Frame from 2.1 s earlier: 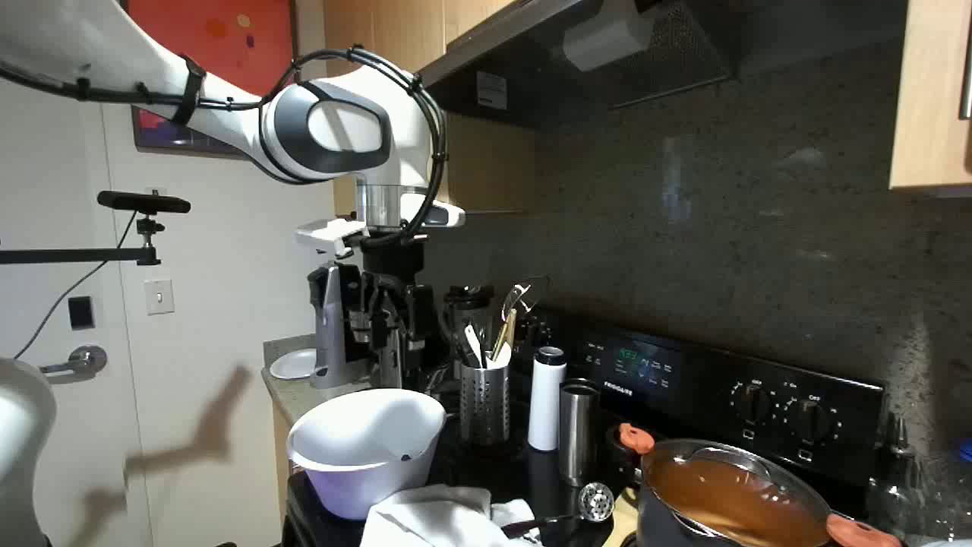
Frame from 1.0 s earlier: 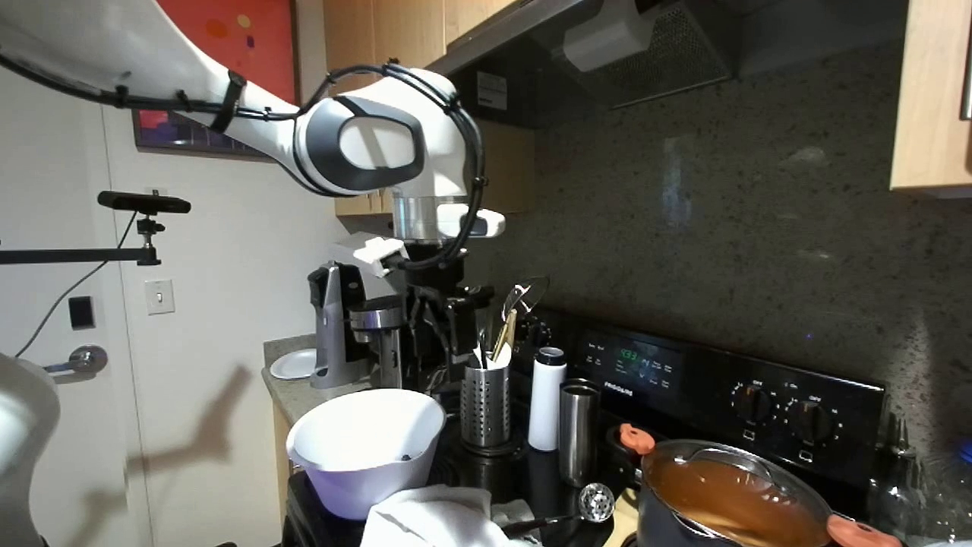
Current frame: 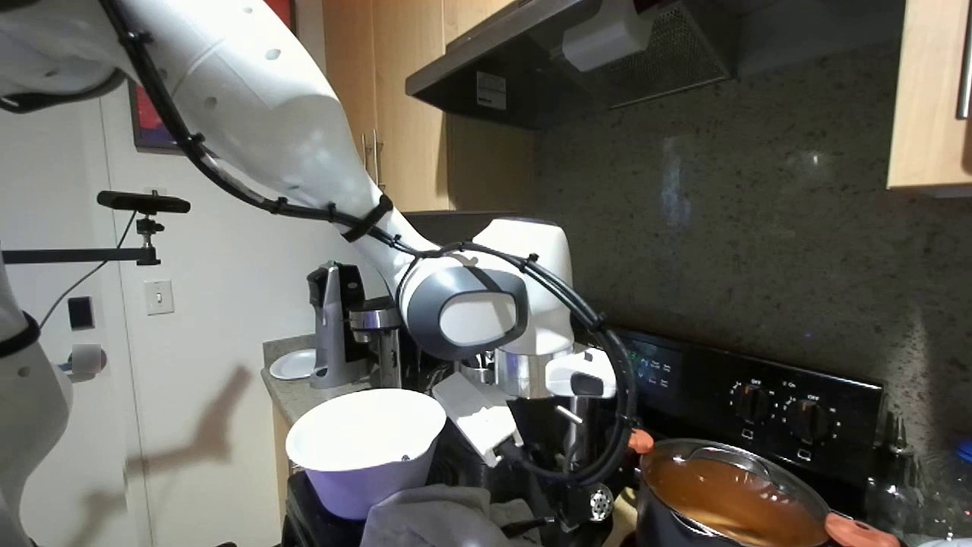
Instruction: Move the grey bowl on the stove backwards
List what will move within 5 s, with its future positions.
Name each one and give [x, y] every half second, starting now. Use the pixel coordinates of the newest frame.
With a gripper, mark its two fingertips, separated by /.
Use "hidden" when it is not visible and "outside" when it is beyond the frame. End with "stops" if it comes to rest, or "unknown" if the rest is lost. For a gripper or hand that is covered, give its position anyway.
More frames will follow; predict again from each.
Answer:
grey bowl: hidden hidden hidden hidden hidden hidden [498, 451] [496, 444] [492, 434] [501, 427] [512, 419]
gripper: [565, 536]/[523, 489] outside outside outside outside [519, 535]/[514, 530] [482, 445]/[478, 443] [460, 421]/[456, 420] [470, 416]/[466, 415] [480, 417]/[477, 415] [495, 405]/[492, 403]

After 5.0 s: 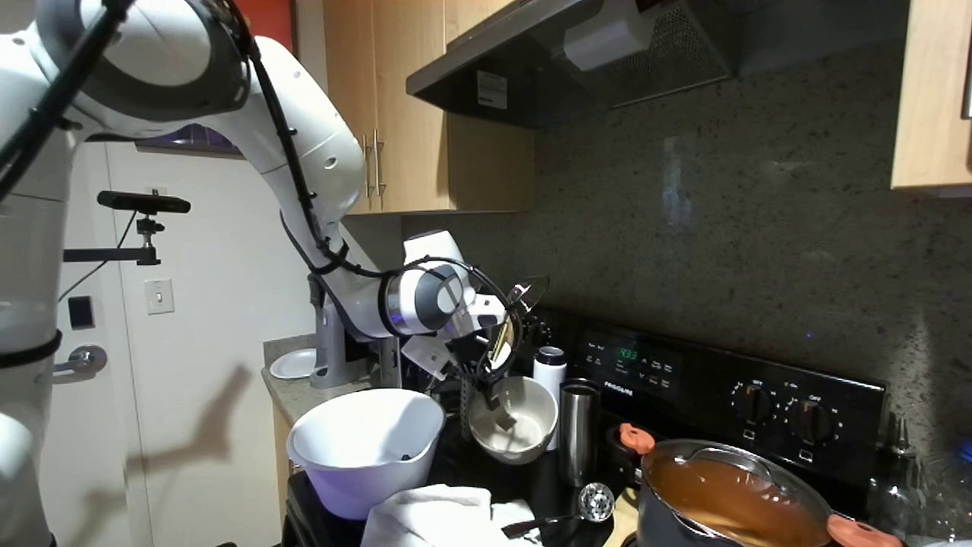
grey bowl: [512, 419] [516, 430] [520, 441] [524, 452] [524, 460] [524, 465] [528, 471] [533, 477] stops
gripper: [495, 405]/[492, 403] [506, 404]/[503, 402] [510, 422]/[507, 420] [508, 433]/[505, 431] [508, 441]/[505, 439] [509, 445]/[507, 443] [511, 450]/[508, 447] [522, 449]/[506, 436] [529, 431]/[507, 414] [528, 400]/[507, 386] [510, 359]/[484, 343]

